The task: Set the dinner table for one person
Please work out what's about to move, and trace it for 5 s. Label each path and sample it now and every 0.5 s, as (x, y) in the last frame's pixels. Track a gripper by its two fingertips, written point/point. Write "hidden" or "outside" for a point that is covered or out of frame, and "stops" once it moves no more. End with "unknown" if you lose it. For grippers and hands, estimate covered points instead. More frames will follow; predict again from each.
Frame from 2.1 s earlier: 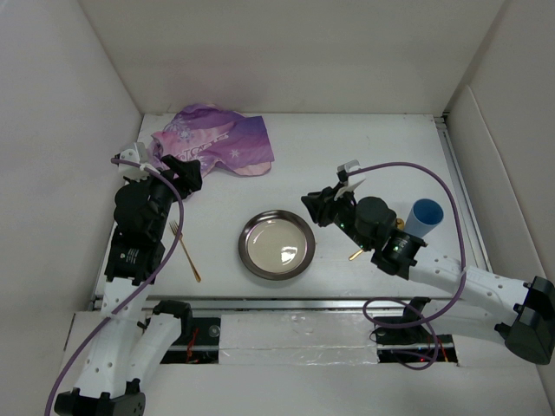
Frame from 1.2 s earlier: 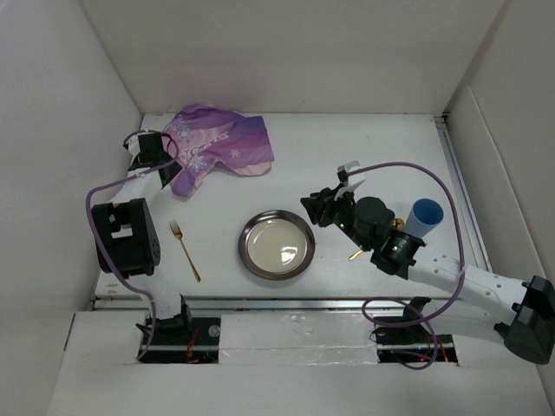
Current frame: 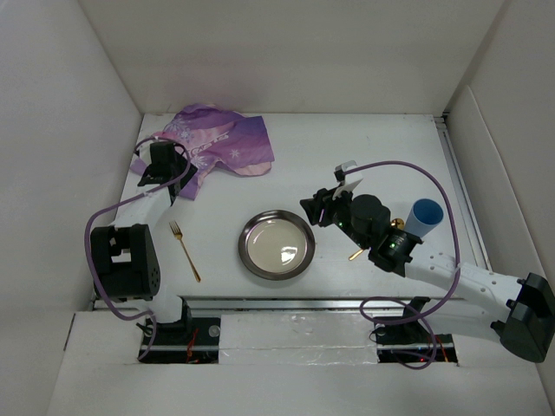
purple Elsa cloth placemat: (209, 146) (209, 146) (211, 146) (225, 151) (236, 156) (236, 156) (236, 156) (236, 156) (237, 156) (238, 156) (238, 150)
robot's left gripper: (182, 179)/(191, 169) (169, 193)/(176, 184) (214, 183)/(215, 182) (297, 167)/(299, 165) (255, 169)/(268, 161) (186, 211)/(193, 196) (172, 218)/(175, 202) (172, 209)/(174, 194) (165, 201)/(169, 188) (167, 202)/(168, 196) (163, 185)/(163, 183)
robot's right gripper: (301, 199)/(311, 195) (301, 199)/(312, 194) (310, 195)/(310, 195) (324, 188)/(329, 187) (319, 182)/(332, 185) (315, 174)/(326, 180) (309, 165)/(317, 171) (313, 165)/(314, 166) (315, 163)/(315, 163) (317, 163)/(317, 163) (321, 154)/(321, 154)

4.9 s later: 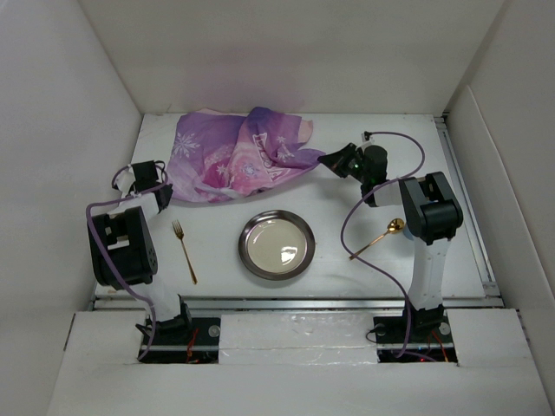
purple Elsa cloth placemat: (238, 155) (239, 128) (269, 144) (277, 123) (275, 97) (280, 156) (281, 162) stops
round metal plate: (277, 244) (277, 244) (277, 244) (277, 244) (277, 244) (277, 244) (277, 244) (277, 244) (277, 244) (276, 242) (274, 224)
robot's left gripper: (166, 194)/(166, 192) (113, 76)/(114, 74) (131, 63)/(132, 61) (173, 79)/(174, 77) (171, 69)/(171, 67) (202, 181)/(203, 179) (198, 184)/(200, 180) (190, 176)/(192, 173) (229, 170)/(236, 168) (213, 183)/(222, 182) (193, 182)/(205, 180)
robot's right gripper: (320, 157)/(320, 157) (358, 84)/(358, 84) (403, 66)/(403, 66) (370, 66)/(370, 66) (380, 75)/(380, 75) (360, 176)/(360, 176) (363, 191)/(363, 191) (363, 199)/(367, 201) (311, 239)/(323, 236) (301, 238)/(301, 238) (297, 193)/(297, 193)

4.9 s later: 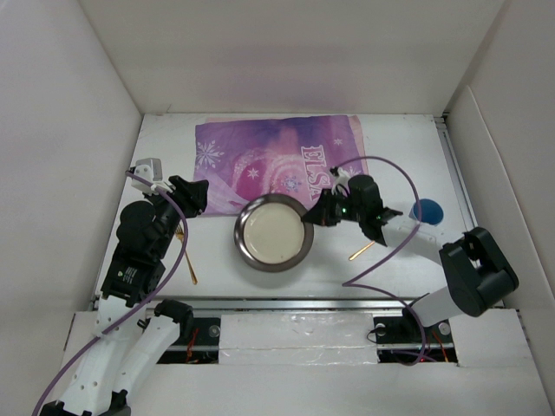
round metal plate: (274, 232) (274, 180) (275, 161) stops
gold fork: (185, 250) (185, 250) (185, 250) (185, 250) (185, 250) (185, 250) (190, 248) (191, 216) (209, 185) (225, 169) (222, 170)
robot's left gripper: (194, 182)/(206, 180) (192, 184)/(204, 182) (190, 185)/(203, 183) (189, 192)/(196, 190) (172, 219)/(179, 214) (178, 243)/(186, 237) (183, 239)/(185, 237) (186, 229)/(188, 228) (202, 157)/(204, 156) (221, 152)/(223, 152) (217, 155)/(219, 155)
robot's right gripper: (301, 217)/(301, 217) (299, 143)/(299, 143) (300, 161)/(301, 161) (304, 141)/(316, 146) (317, 179)/(319, 178) (335, 170)/(340, 170) (339, 172)/(344, 172) (343, 170)/(348, 170) (340, 172)/(346, 172) (334, 178)/(339, 178) (328, 182)/(333, 182)

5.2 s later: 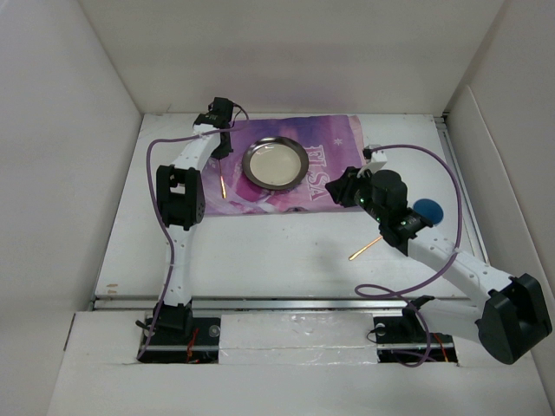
gold spoon: (379, 237) (379, 237) (379, 237) (379, 237) (379, 237) (378, 237) (375, 236) (362, 239) (356, 241) (356, 242) (351, 230)
blue plastic cup: (423, 219) (423, 219) (423, 219) (423, 219) (425, 217) (416, 211) (424, 212) (428, 213) (433, 213) (440, 214) (447, 215)
robot's left gripper: (218, 157)/(220, 157) (217, 156)/(225, 156) (239, 129)/(243, 129) (212, 192)/(220, 194) (199, 214)/(209, 217) (195, 217)/(205, 221) (186, 216)/(196, 219) (189, 213)/(199, 216) (193, 212)/(204, 215) (188, 214)/(199, 217) (187, 215)/(198, 217)
robot's right gripper: (326, 184)/(331, 183) (327, 184)/(332, 184) (348, 210)/(348, 210) (375, 232)/(383, 236) (380, 231)/(386, 234) (371, 239)/(375, 241) (373, 240)/(373, 240) (355, 226)/(355, 226) (357, 238)/(364, 240) (358, 237)/(358, 238) (358, 230)/(358, 230)

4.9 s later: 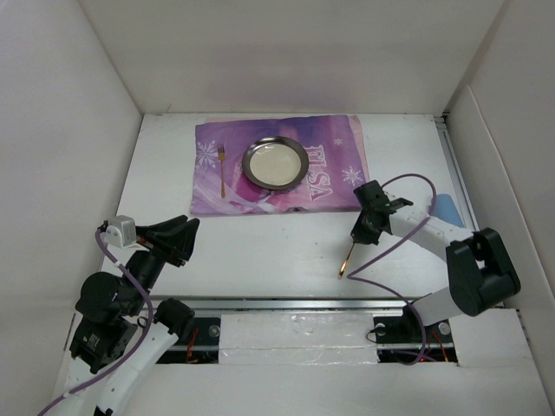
gold spoon: (354, 245) (340, 177) (324, 159) (322, 162) stops
blue plastic cup: (447, 215) hidden (463, 217) (468, 217) (475, 217) (478, 218) (479, 218) (478, 218) (477, 214) (476, 207) (475, 209)
robot's left gripper: (186, 215)/(197, 218) (190, 213)/(201, 215) (194, 210)/(206, 212) (196, 209)/(208, 210) (197, 209)/(208, 211) (195, 212)/(206, 215) (193, 218)/(204, 222) (192, 219)/(203, 223) (196, 217)/(207, 221) stops
robot's right gripper: (356, 240)/(356, 240) (341, 174)/(341, 174) (321, 158)/(321, 158) (321, 161)/(321, 161) (318, 160)/(326, 161) (399, 164)/(399, 164) (455, 220)/(460, 238) (474, 223)/(477, 243) (470, 222)/(472, 234) (479, 211)/(479, 211) (478, 208)/(480, 217)

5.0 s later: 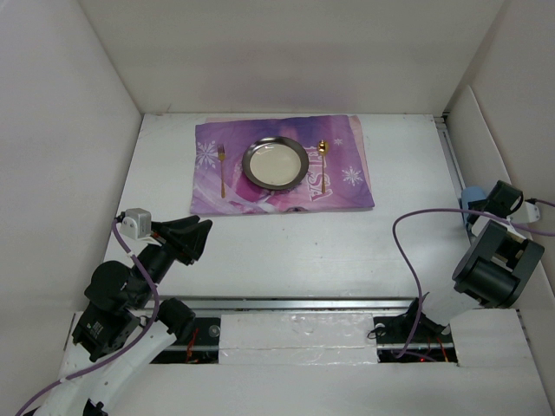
blue plastic cup: (475, 209) (479, 205) (443, 171) (385, 119) (356, 122) (354, 126) (351, 129) (349, 128) (347, 124) (346, 121) (346, 120)
robot's left gripper: (199, 215)/(210, 219) (201, 214)/(212, 218) (203, 214)/(214, 218) (204, 214)/(215, 217) (208, 210)/(219, 213) (206, 210)/(218, 212) (206, 209)/(218, 211) (207, 209)/(218, 210) (207, 208)/(218, 210) (206, 208)/(218, 209) (199, 207)/(223, 209)
robot's right gripper: (478, 208)/(480, 217) (478, 197)/(478, 197) (431, 162)/(431, 162) (364, 105)/(364, 105) (348, 121)/(348, 121) (346, 131)/(346, 131) (343, 129)/(343, 129) (343, 117)/(348, 117) (339, 106)/(348, 106) (337, 105)/(349, 106) (358, 88)/(386, 91)

